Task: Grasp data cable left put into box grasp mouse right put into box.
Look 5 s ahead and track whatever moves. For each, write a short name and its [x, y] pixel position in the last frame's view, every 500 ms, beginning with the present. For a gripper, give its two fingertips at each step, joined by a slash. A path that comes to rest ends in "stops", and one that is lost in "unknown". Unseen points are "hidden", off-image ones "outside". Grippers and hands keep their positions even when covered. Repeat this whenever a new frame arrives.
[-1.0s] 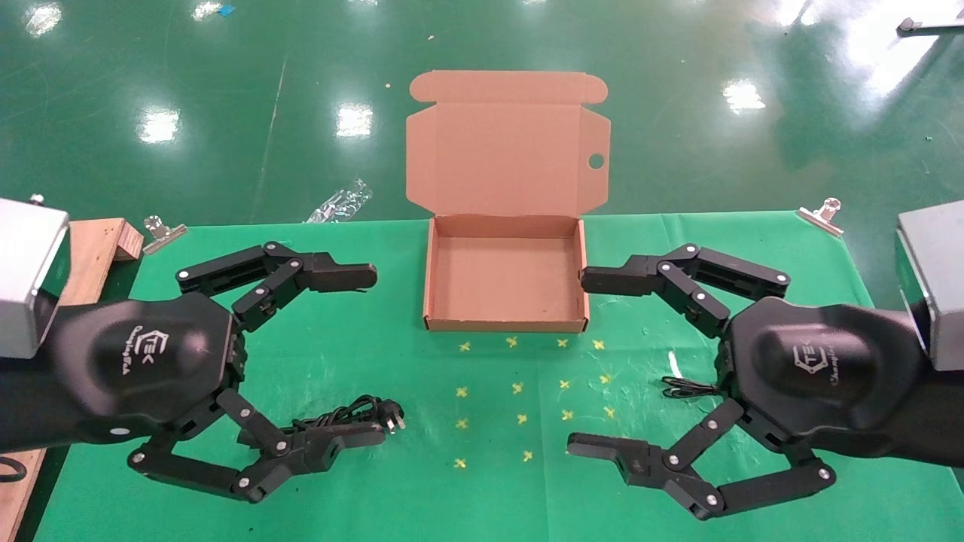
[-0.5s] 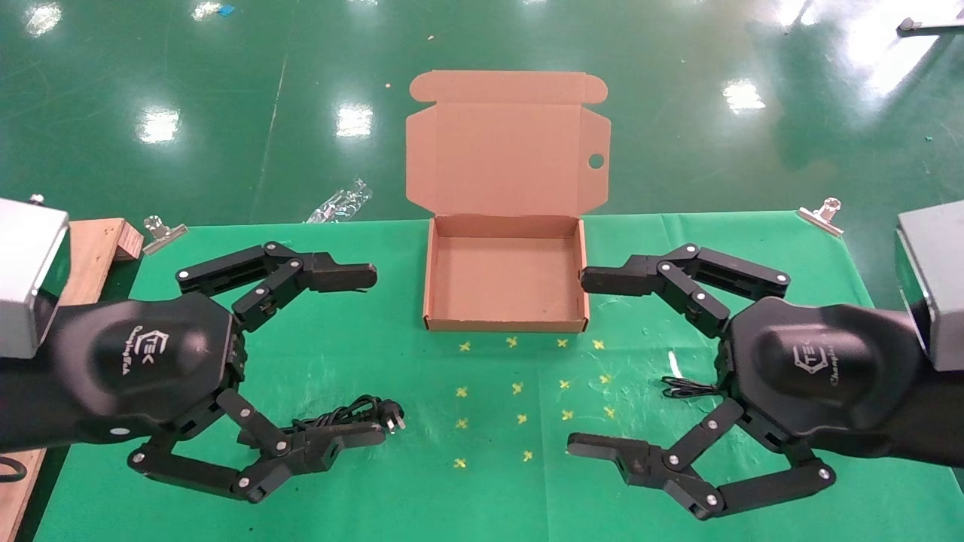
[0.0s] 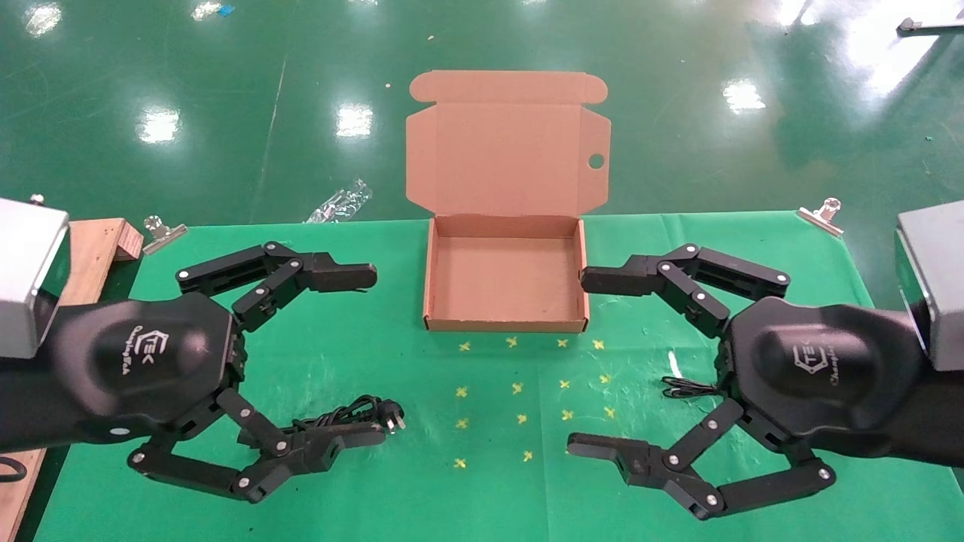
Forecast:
black bundled power cable: [324, 425] [324, 425] [324, 425] [324, 425] [324, 425] [324, 425] [324, 425] [324, 425] [326, 422] [330, 378] [337, 277]
black wired mouse: [798, 411] [798, 411] [798, 411] [798, 411] [798, 411] [798, 411] [798, 411] [798, 411] [798, 411] [793, 389] [780, 334]
robot's left gripper: [372, 436]/[369, 315] [354, 489]/[357, 408] [331, 474]/[330, 411] [325, 450]/[321, 391] [325, 458]/[322, 399] [325, 458]/[322, 399] [325, 458]/[322, 400] [327, 453]/[324, 404] [330, 439]/[328, 414] [327, 422]/[326, 410] [369, 301]/[367, 289]
robot's right gripper: [607, 424]/[614, 305] [656, 460]/[667, 372] [666, 468]/[679, 387] [672, 476]/[685, 398] [729, 457]/[743, 393] [735, 412]/[753, 360] [735, 411]/[754, 361] [732, 405]/[748, 363] [731, 395]/[740, 371] [733, 384]/[736, 377] [771, 279]/[773, 276]

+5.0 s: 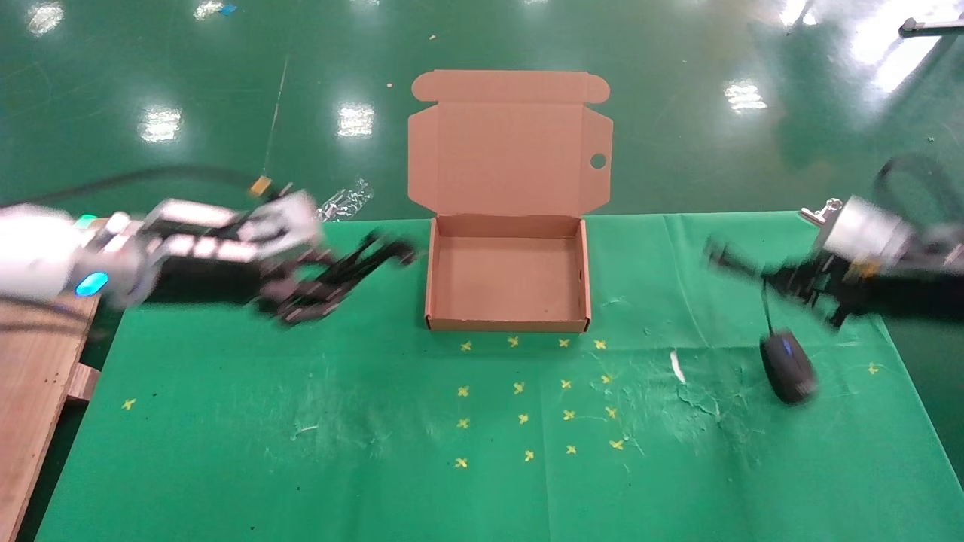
black bundled power cable: [337, 277] [496, 251] [518, 266] stops
black wired mouse: [780, 334] [789, 196] [738, 176] [639, 182] [518, 247] [499, 279] [501, 299] stops
robot's left gripper: [369, 301]/[367, 289] [507, 267]/[506, 255] [514, 274]/[513, 260] [406, 217]/[398, 192] [335, 207]/[314, 163] [332, 211]/[306, 158] [334, 212]/[308, 158] [334, 212]/[308, 158] [334, 212]/[308, 158] [343, 240]/[317, 188] [372, 299]/[347, 247]
robot's right gripper: [771, 279]/[773, 276] [845, 161]/[847, 157] [814, 141]/[816, 137] [688, 118]/[690, 114] [544, 199]/[544, 195] [555, 241]/[556, 238] [553, 245]/[555, 234] [542, 268]/[553, 234] [543, 294]/[564, 234] [560, 329]/[581, 247] [594, 396]/[605, 281]

